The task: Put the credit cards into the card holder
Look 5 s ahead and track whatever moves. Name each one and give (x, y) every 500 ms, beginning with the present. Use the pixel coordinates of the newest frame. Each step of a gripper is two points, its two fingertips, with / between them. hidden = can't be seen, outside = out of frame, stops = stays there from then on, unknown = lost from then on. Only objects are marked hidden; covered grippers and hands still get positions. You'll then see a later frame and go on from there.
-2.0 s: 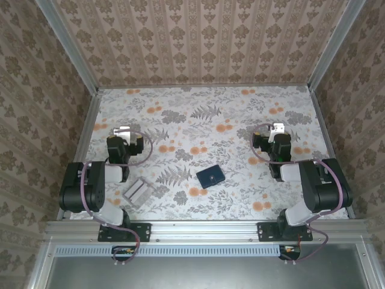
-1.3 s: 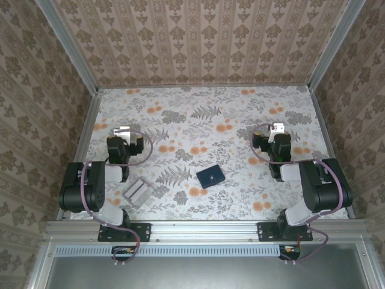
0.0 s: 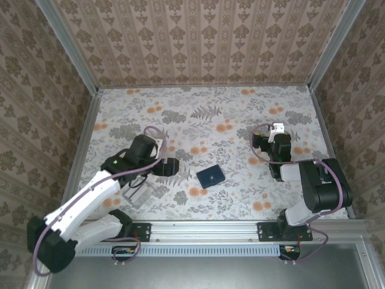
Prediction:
clear plastic card stand with cards: (138, 193) (138, 193) (138, 193) (139, 191) (141, 187) hidden hidden (205, 139) stops
robot's left gripper: (157, 162)/(176, 165) (155, 184)/(171, 183) (154, 188)/(165, 181) (152, 190)/(159, 185) (160, 183)/(160, 183) (192, 160)/(192, 160) (201, 157)/(201, 157) (198, 138)/(202, 148) (177, 134)/(193, 143) (167, 146)/(186, 149) (177, 148)/(194, 152)
robot's right gripper: (258, 133)/(278, 133) (258, 133)/(278, 133) (258, 133)/(278, 133) (258, 133)/(278, 133) (258, 133)/(278, 133) (257, 133)/(278, 133) (257, 133)/(277, 133) (257, 133)/(277, 133) (257, 133)/(277, 133) (257, 133)/(278, 133) (250, 125)/(266, 124)

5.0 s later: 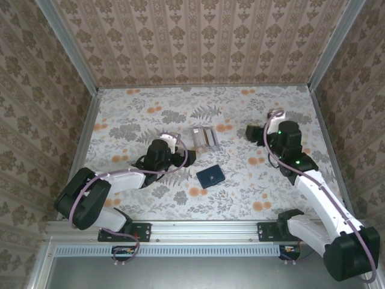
navy blue card holder: (211, 176) (211, 176) (210, 176) (207, 175) (205, 175) (201, 174) (203, 173) (203, 174) (202, 174) stops
robot's left gripper: (177, 148)/(194, 152) (185, 149)/(198, 153) (187, 152)/(199, 155) (190, 153)/(201, 157) (193, 154)/(202, 157) (193, 154)/(203, 157) (195, 153)/(205, 157) (197, 157)/(204, 160) stops
robot's right gripper: (249, 126)/(265, 125) (226, 181)/(236, 181) (220, 178)/(227, 181) (218, 171)/(223, 175) (215, 172)/(220, 176) (215, 171)/(215, 171) (222, 165)/(225, 166) (216, 172)/(221, 176) (213, 168)/(217, 172) (210, 167)/(213, 170) (207, 166)/(208, 167)

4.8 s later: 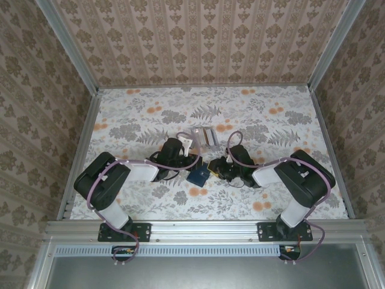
navy blue card holder: (200, 173) (202, 169) (209, 160) (211, 160) (206, 156) (204, 156) (204, 156) (204, 156) (208, 157) (213, 166) (217, 174)
robot's left gripper: (198, 159)/(202, 160) (194, 154)/(202, 157) (200, 152)/(207, 158) (207, 157)/(209, 161) (204, 156)/(204, 156) (202, 156)/(202, 156) (202, 155)/(202, 156) (202, 156)/(202, 156) (202, 156)/(203, 156) (208, 160)/(214, 163) (206, 159)/(213, 162)
robot's right gripper: (207, 167)/(210, 170) (208, 162)/(208, 162) (215, 154)/(215, 154) (219, 153)/(219, 153) (219, 156)/(224, 154) (204, 160)/(212, 156) (204, 155)/(212, 154) (213, 153)/(213, 153) (223, 154)/(223, 154) (224, 163)/(224, 163) (229, 170)/(229, 170)

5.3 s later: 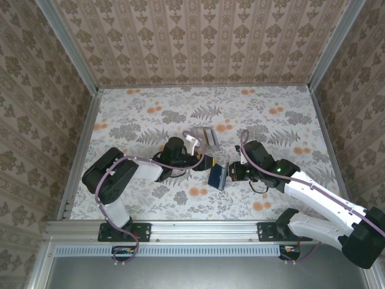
navy blue card holder: (218, 176) (223, 177) (227, 177) (228, 176) (228, 176) (227, 176) (228, 176) (228, 176) (226, 175) (220, 173) (217, 173)
robot's left gripper: (209, 159)/(215, 161) (215, 162)/(220, 164) (212, 164)/(220, 167) (213, 161)/(221, 164) (219, 164)/(221, 164) (218, 162)/(218, 162) (214, 163)/(214, 163) (210, 161)/(215, 161) (211, 167)/(220, 169) (210, 170)/(211, 170) (208, 170)/(208, 170)
robot's right gripper: (230, 170)/(230, 170) (236, 173)/(237, 173) (237, 172)/(237, 172) (237, 171)/(238, 171) (237, 170)/(237, 170) (234, 171)/(241, 172) (235, 177)/(242, 180) (233, 179)/(242, 182) (219, 176)/(232, 179) (222, 175)/(234, 178) (229, 180)/(239, 184)

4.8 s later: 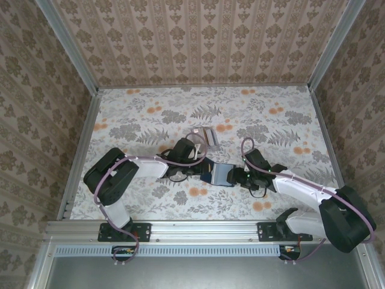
robot's right gripper: (229, 179)/(241, 183) (229, 178)/(233, 180) (229, 178)/(231, 180) (226, 178)/(232, 181) (227, 177)/(233, 180) (228, 178)/(234, 180) (230, 178)/(234, 180) (230, 178)/(236, 181) stops

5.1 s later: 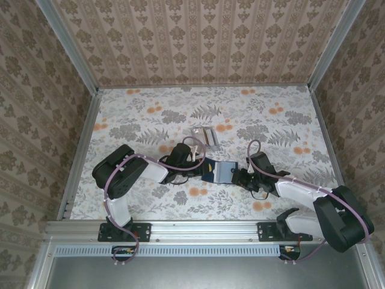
robot's left gripper: (209, 169)/(210, 169) (210, 169)/(210, 169) (210, 169)/(210, 169) (210, 168)/(211, 168) (211, 168)/(211, 168) (211, 168)/(211, 168) (211, 168)/(211, 167) (211, 167)/(211, 167) (208, 166)/(209, 166) (203, 164)/(208, 162) (201, 163)/(207, 161)
robot's right gripper: (232, 180)/(236, 182) (230, 179)/(235, 182) (228, 177)/(235, 181) (236, 178)/(240, 180) (234, 178)/(239, 180) (233, 177)/(238, 180) (232, 176)/(235, 178) (226, 174)/(230, 176) (218, 171)/(224, 174) (214, 171)/(222, 173) (212, 171)/(221, 174)

